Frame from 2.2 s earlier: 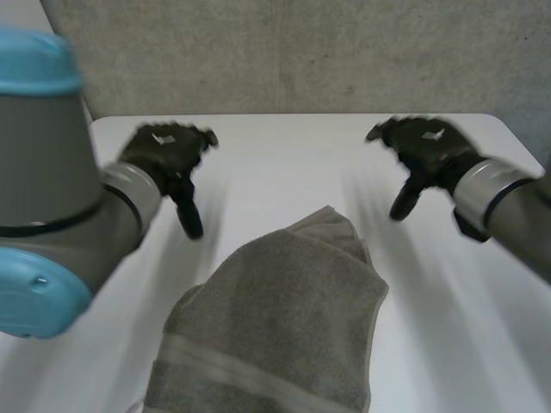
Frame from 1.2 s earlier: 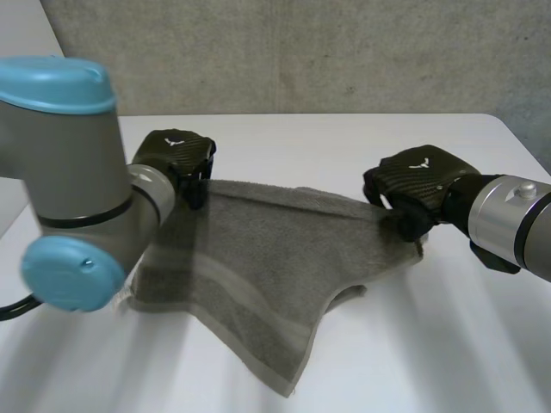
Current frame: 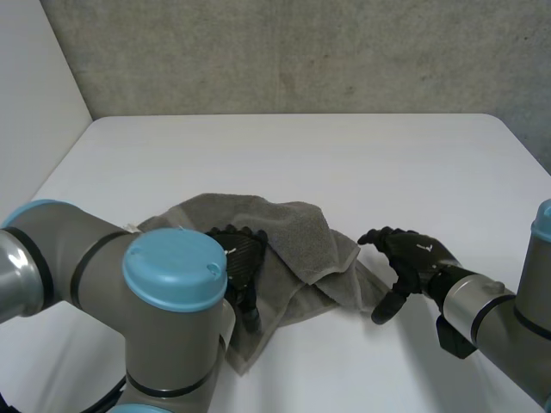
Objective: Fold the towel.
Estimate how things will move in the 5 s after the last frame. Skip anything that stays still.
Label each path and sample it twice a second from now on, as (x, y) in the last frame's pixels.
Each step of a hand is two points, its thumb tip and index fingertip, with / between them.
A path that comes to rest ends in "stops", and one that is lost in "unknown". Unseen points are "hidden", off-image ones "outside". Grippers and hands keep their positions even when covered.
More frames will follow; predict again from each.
gray towel: (256, 268) (256, 268) (256, 268) (255, 258) (255, 260) (255, 265) (252, 256) (262, 229) (308, 167) (296, 183) (284, 199)
left robot hand: (254, 330)/(263, 236) (251, 340)/(257, 250) (261, 343)/(272, 254) (243, 288)/(247, 243) (234, 290)/(238, 228) (271, 331)/(278, 243) (273, 320)/(277, 259) (220, 243)/(220, 217) (124, 83)/(121, 49) (136, 154)/(139, 123) (148, 225)/(157, 196)
right robot hand: (377, 320)/(360, 242) (377, 319)/(362, 262) (370, 330)/(356, 271) (376, 295)/(367, 262) (389, 259)/(383, 241) (393, 257)/(387, 242) (392, 265)/(385, 249) (413, 224)/(405, 206) (490, 75)/(478, 52) (462, 156)/(444, 129) (434, 237)/(410, 207)

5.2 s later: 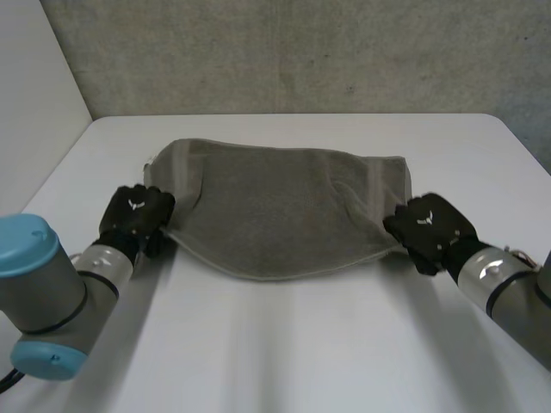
gray towel: (279, 206) (278, 203) (278, 199) (278, 191) (279, 179) (280, 168) (289, 230) (289, 241) (286, 235) (291, 232) (325, 237)
left robot hand: (152, 254)/(164, 225) (141, 251)/(149, 224) (131, 251)/(137, 224) (120, 241)/(127, 212) (102, 213)/(110, 182) (84, 185)/(92, 152) (112, 244)/(125, 214) (131, 250)/(143, 207) (145, 238)/(153, 176) (158, 230)/(163, 153) (162, 241)/(168, 162)
right robot hand: (423, 269)/(396, 238) (433, 273)/(414, 245) (444, 268)/(430, 243) (458, 239)/(445, 215) (477, 189)/(464, 166) (496, 138)/(483, 118) (495, 214)/(474, 194) (480, 243)/(456, 213) (463, 253)/(438, 210) (448, 251)/(423, 200) (438, 201)/(417, 165)

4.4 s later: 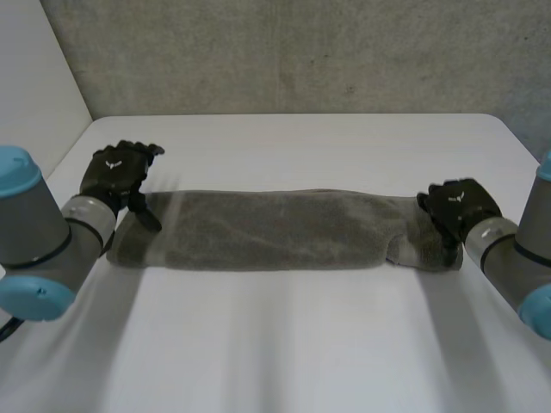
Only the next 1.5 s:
gray towel: (284, 231) (319, 236) (353, 241) (330, 245)
left robot hand: (157, 228)/(162, 151) (161, 239)/(167, 160) (165, 250)/(171, 169) (176, 258)/(184, 177)
right robot hand: (449, 261)/(424, 207) (440, 211)/(418, 172) (430, 162)/(413, 136) (424, 253)/(400, 223)

